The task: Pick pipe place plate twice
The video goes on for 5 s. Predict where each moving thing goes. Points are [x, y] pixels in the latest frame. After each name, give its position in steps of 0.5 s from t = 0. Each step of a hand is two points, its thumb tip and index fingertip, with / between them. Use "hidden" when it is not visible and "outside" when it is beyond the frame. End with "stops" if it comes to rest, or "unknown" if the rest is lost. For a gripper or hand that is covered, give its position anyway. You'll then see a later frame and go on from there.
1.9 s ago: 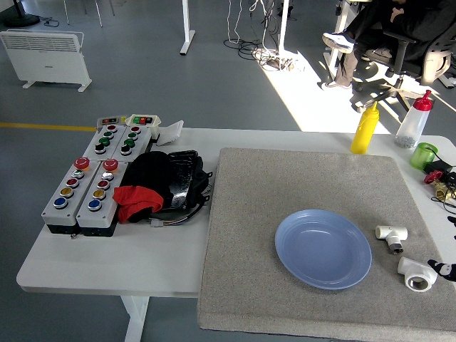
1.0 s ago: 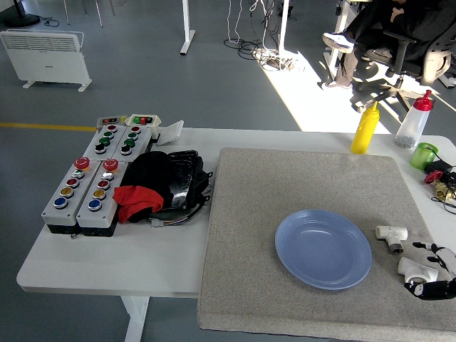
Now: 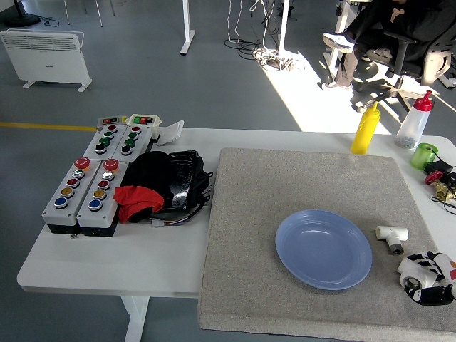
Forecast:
large white pipe tee: [417, 274] [409, 252] [383, 232] [341, 223] [330, 225] [325, 227] stops
right robot hand: [405, 288]/[408, 257] [397, 266]/[401, 234] [372, 247]/[374, 214] [333, 238]/[330, 207] [326, 240]/[318, 210] [326, 236]/[329, 189] [401, 225]/[409, 185] [397, 236]/[402, 202] [393, 240]/[394, 212] [388, 246]/[389, 217] [382, 252]/[387, 219]

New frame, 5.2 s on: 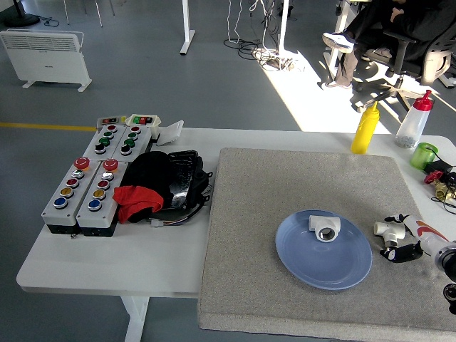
slim white pipe tee with metal end: [390, 234] [395, 236] [396, 221] [357, 217] [328, 252] [327, 254] stops
right robot hand: [380, 252]/[385, 219] [390, 252]/[393, 224] [389, 237]/[392, 209] [353, 237]/[351, 203] [330, 271]/[321, 237] [329, 269]/[321, 229] [328, 261]/[327, 212] [361, 216]/[380, 177] [424, 206]/[423, 189] [447, 239]/[427, 203] [449, 242]/[431, 205]

